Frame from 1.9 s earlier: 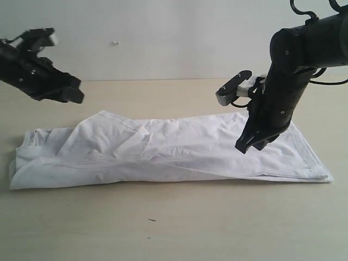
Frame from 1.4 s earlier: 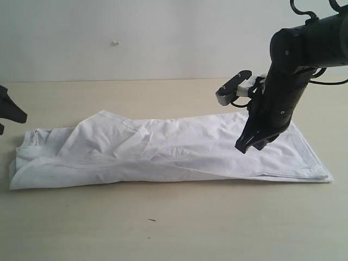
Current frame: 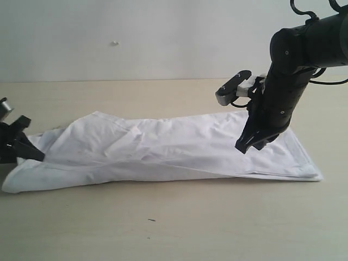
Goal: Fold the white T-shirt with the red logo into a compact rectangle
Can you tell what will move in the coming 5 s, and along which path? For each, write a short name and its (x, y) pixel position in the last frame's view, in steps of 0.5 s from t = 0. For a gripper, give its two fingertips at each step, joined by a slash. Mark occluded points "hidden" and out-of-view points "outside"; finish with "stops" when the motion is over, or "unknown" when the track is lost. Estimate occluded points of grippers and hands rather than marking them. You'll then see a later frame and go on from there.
white T-shirt with red logo: (160, 152) (141, 136) (158, 136) (173, 139) (180, 143) (182, 146) (179, 146) (175, 146) (174, 147) (166, 160) (165, 167)
robot's left gripper: (44, 162)/(46, 160) (22, 87)/(23, 84) (126, 74)/(127, 71) (179, 88)/(181, 85) (192, 106)/(208, 87) (144, 150)/(151, 148) (116, 179)/(132, 177) (115, 150)/(131, 148) (120, 159)/(134, 158) (107, 177)/(121, 176) (104, 180)/(119, 180)
robot's right gripper: (256, 146)/(257, 146) (255, 144)/(255, 144) (256, 145)/(256, 144) (256, 139)/(256, 139) (255, 135)/(255, 135) (231, 147)/(232, 147) (227, 151)/(228, 151) (230, 144)/(230, 143) (229, 150)/(229, 150) (230, 175)/(230, 175) (225, 198)/(225, 198)

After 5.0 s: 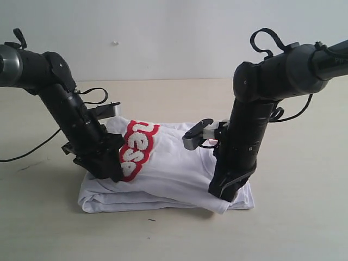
robot's left gripper: (104, 180)/(119, 180) (103, 175)/(117, 174) (102, 140)/(116, 137) (91, 78)/(93, 78) (52, 51)/(52, 51) (7, 58)/(8, 58) outside outside outside outside outside
robot's right gripper: (225, 198)/(225, 198) (223, 190)/(223, 190) (233, 151)/(233, 151) (254, 72)/(254, 72) (271, 43)/(272, 43) (297, 66)/(298, 66) (327, 80)/(327, 80) (347, 105)/(347, 105) outside stops

